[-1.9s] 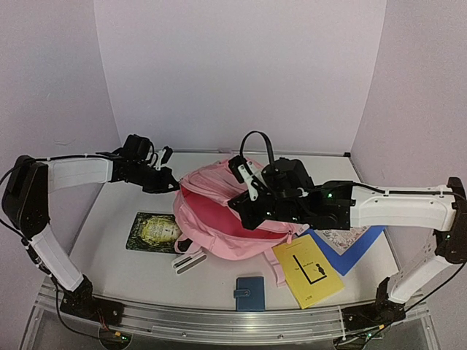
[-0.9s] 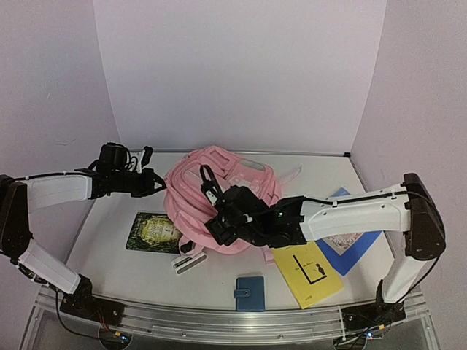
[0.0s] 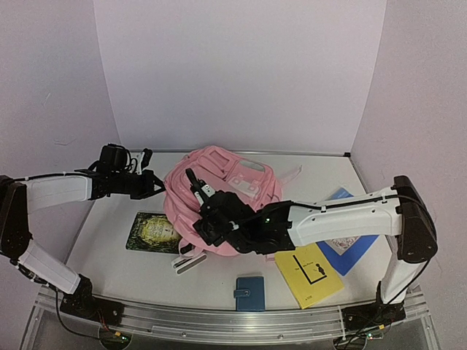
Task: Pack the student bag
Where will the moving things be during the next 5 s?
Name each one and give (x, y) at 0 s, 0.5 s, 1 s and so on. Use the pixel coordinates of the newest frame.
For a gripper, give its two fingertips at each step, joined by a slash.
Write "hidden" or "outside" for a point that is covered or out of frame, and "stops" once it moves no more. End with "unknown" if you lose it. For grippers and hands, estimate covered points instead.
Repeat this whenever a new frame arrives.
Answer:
pink backpack: (221, 201) (221, 201) (220, 200) (218, 200) (219, 204) (218, 205) (220, 205) (223, 210) (227, 213) (238, 198) (251, 183)
left gripper: (166, 187)/(166, 190) (165, 188)/(165, 191) (164, 189)/(164, 191) (165, 184)/(165, 187) (168, 176)/(168, 178) (176, 167)/(176, 169) (187, 160)/(186, 162) (178, 155)/(173, 159) (162, 158)/(149, 166) (168, 185)/(148, 199) (176, 195)/(156, 209)
right gripper: (196, 225)/(200, 229) (201, 234)/(206, 239) (195, 232)/(200, 236) (194, 219)/(197, 222) (218, 202)/(220, 205) (227, 195)/(230, 198) (227, 194)/(230, 197) (225, 187)/(228, 190) (220, 177)/(223, 180) (212, 166)/(214, 168) (218, 159)/(220, 165)

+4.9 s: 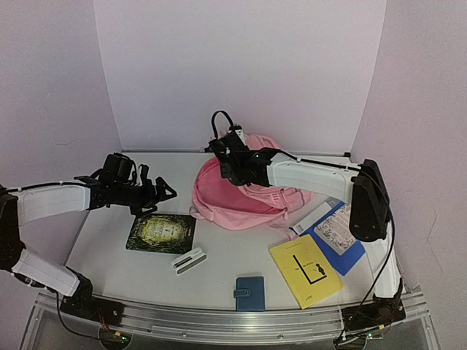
pink backpack: (250, 184) (258, 179) (259, 179) (259, 179) (259, 179) (259, 179) (253, 177) (245, 175) (241, 175) stops
white floral book: (343, 227) (343, 227) (343, 227) (343, 227) (341, 226) (331, 222) (311, 218) (292, 217) (282, 218) (278, 218) (277, 218)
blue folder: (340, 230) (340, 230) (340, 230) (340, 230) (339, 230) (334, 227) (323, 224) (313, 223) (305, 224) (302, 224) (301, 224)
yellow book: (306, 271) (306, 271) (306, 271) (306, 271) (306, 271) (305, 270) (295, 269) (281, 269) (269, 270) (263, 271) (263, 271)
dark blue wallet: (250, 294) (250, 294) (250, 294) (250, 294) (250, 294) (250, 294) (249, 294) (241, 294) (227, 293) (221, 293) (221, 293)
left gripper: (177, 195)/(157, 209) (174, 198)/(154, 211) (171, 199)/(149, 213) (169, 199)/(148, 212) (170, 199)/(149, 212) (172, 199)/(151, 211) (190, 202)/(171, 213) (221, 208)/(204, 217) (247, 212)/(233, 217) (261, 213)/(248, 216) (262, 212)/(251, 215)
right gripper: (218, 157)/(220, 160) (216, 168)/(220, 187) (289, 174)/(299, 192) (339, 208)/(357, 223) (347, 221)/(360, 235) (342, 223)/(350, 231) (324, 222)/(330, 227) (304, 223)/(312, 228) (295, 226)/(302, 230) (291, 227)/(298, 230) (291, 227)/(297, 230)

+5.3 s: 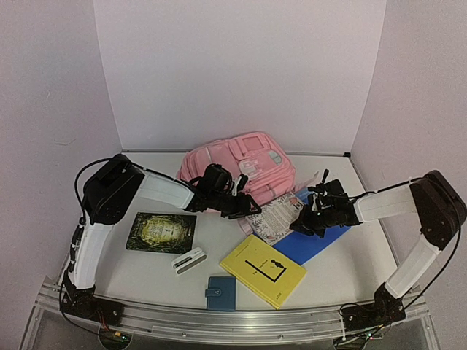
pink backpack: (236, 174) (233, 172) (229, 170) stops
white floral book: (277, 218) (277, 217) (278, 217) (278, 215) (281, 210) (270, 214) (264, 220) (264, 216) (260, 198) (258, 184) (225, 172)
blue folder: (301, 223) (298, 222) (295, 222) (292, 221) stops
left gripper: (261, 211)/(252, 214) (264, 215)/(257, 218) (266, 219)/(262, 222) (268, 221)/(266, 224) (269, 216)/(268, 220) (252, 221)/(250, 224) (241, 227)/(239, 230) (240, 221)/(238, 225) (239, 196)/(237, 200) (236, 184)/(235, 188) (207, 175)/(205, 178)
right gripper: (290, 227)/(296, 230) (289, 226)/(295, 230) (288, 225)/(294, 229) (291, 216)/(297, 222) (306, 178)/(318, 193) (295, 184)/(302, 193) (286, 194)/(289, 198) (283, 193)/(285, 198) (283, 180)/(284, 185) (285, 170)/(286, 174) (272, 162)/(285, 175)

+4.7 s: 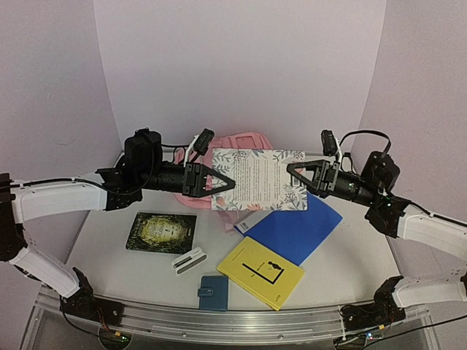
pink backpack: (226, 171) (226, 171) (226, 171) (226, 171) (228, 172) (239, 176) (251, 183) (255, 185) (256, 185) (256, 184) (252, 185)
white floral book: (259, 179) (202, 168) (141, 155) (125, 153) (126, 155) (126, 155) (128, 157) (128, 158) (131, 160) (131, 160) (145, 166)
blue folder: (290, 223) (290, 223) (290, 223) (290, 223) (291, 224) (299, 227) (307, 230) stops
left gripper: (235, 183)/(233, 187) (188, 169)/(187, 173) (133, 155)/(132, 159) (118, 155)/(117, 159) (118, 157)/(117, 161) (118, 157)/(117, 161) (120, 159)/(119, 163) (120, 160)/(120, 163) (122, 162)/(121, 165) (123, 162)/(122, 165) (135, 167)/(134, 171)
right gripper: (287, 167)/(287, 171) (262, 159)/(283, 178) (203, 182)/(211, 198) (183, 195)/(192, 211) (197, 201)/(204, 213) (219, 205)/(223, 209) (236, 211)/(240, 216) (220, 206)/(229, 222) (218, 219)/(226, 231) (219, 215)/(225, 221) (224, 188)/(228, 192)

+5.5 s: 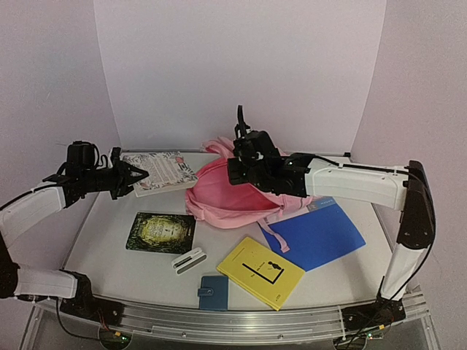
pink backpack: (248, 186) (245, 188) (243, 189) (240, 191) (241, 191) (240, 192) (241, 191) (246, 189) stops
white floral book: (159, 173) (184, 174) (209, 175) (235, 176) hidden (242, 182) (245, 182) hidden hidden hidden hidden
left gripper: (149, 174)/(147, 177) (173, 174)/(171, 178) (196, 174)/(194, 179) (220, 175)/(218, 179) (226, 177)/(222, 185) (222, 179)/(215, 191) (229, 183)/(224, 192) (232, 183)/(228, 191) (198, 167)/(194, 176) (191, 176)/(182, 186) (184, 185)/(170, 197)
right gripper: (229, 159)/(231, 163) (227, 161)/(229, 165) (226, 164)/(227, 167) (224, 166)/(226, 170) (223, 169)/(225, 173) (224, 170)/(226, 174) (225, 170)/(227, 173) (227, 169)/(228, 173) (217, 175)/(218, 180) (236, 184)/(236, 195) (255, 193)/(253, 210)

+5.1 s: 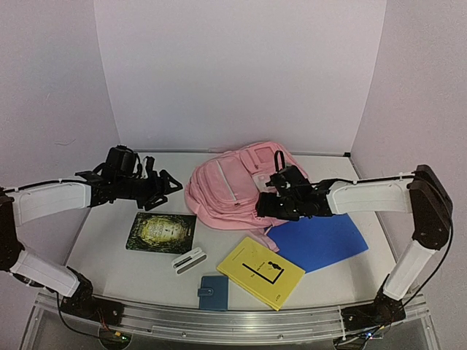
pink backpack: (246, 188) (245, 185) (244, 181) (244, 176) stops
blue folder: (312, 233) (311, 232) (311, 230) (310, 229) (310, 229) (310, 229) (306, 228) (300, 227) (286, 227) (276, 210) (271, 191)
yellow book: (260, 272) (260, 270) (260, 269) (258, 266) (258, 266) (258, 266) (259, 268) (258, 271) (253, 271) (248, 271) (248, 271)
dark blue wallet: (214, 293) (214, 293) (214, 293) (214, 293) (214, 293) (214, 293) (214, 293) (212, 293) (205, 293) (199, 292) (199, 292)
left gripper: (182, 187)/(167, 200) (172, 184)/(156, 198) (163, 181)/(147, 196) (158, 179)/(141, 194) (154, 178)/(138, 194) (151, 178)/(136, 194) (151, 179)/(136, 195) (153, 182)/(137, 198) (155, 181)/(141, 196) (175, 171)/(167, 181) (196, 161)/(194, 165)
right gripper: (260, 195)/(258, 214) (254, 197)/(253, 214) (253, 194)/(252, 210) (264, 176)/(264, 195) (297, 184)/(304, 199) (334, 197)/(348, 207) (331, 199)/(340, 206) (321, 190)/(324, 193) (310, 194)/(313, 197) (296, 172)/(298, 175) (285, 147)/(286, 150)

